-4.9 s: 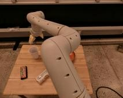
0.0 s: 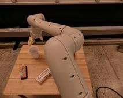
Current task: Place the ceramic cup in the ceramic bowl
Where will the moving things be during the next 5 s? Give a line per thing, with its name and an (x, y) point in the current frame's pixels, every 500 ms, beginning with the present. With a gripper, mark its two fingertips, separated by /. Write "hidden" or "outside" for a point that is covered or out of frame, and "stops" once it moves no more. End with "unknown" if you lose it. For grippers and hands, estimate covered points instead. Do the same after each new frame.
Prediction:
translucent white cup: (34, 52) (36, 52) (38, 52) (40, 51) (43, 51) (45, 51) (47, 50) (49, 50) (51, 50) (54, 49) (56, 49)
robot's right gripper: (30, 46)/(40, 40) (32, 46)/(41, 40) (33, 48)/(43, 42) (34, 51)/(43, 46) (35, 53)/(43, 48) (38, 51)/(41, 50) (40, 49)/(41, 49) (42, 49)/(43, 48) (45, 47)/(46, 47) (50, 47)/(51, 46) (58, 47)/(58, 47)

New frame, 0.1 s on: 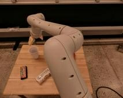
translucent white cup: (34, 52) (36, 52) (39, 52) (41, 51) (43, 51) (45, 51) (47, 50) (50, 50) (52, 50) (54, 49) (56, 49)
robot's right gripper: (30, 45)/(40, 40) (32, 46)/(42, 40) (34, 49)/(43, 43) (34, 52)/(43, 46) (36, 53)/(42, 48) (39, 51)/(40, 50) (40, 49)/(41, 49) (43, 48)/(43, 48) (46, 47)/(46, 46) (52, 47)/(53, 46) (59, 47)/(60, 47)

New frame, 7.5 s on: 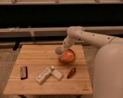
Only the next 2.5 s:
translucent white cup: (60, 51) (59, 51) (61, 51) (62, 52) (62, 52) (63, 53)
robot's right gripper: (62, 50)/(63, 50) (62, 50)/(63, 50) (64, 50)/(65, 49) (62, 50)/(65, 50) (59, 51)/(68, 49) (58, 51)/(69, 48)

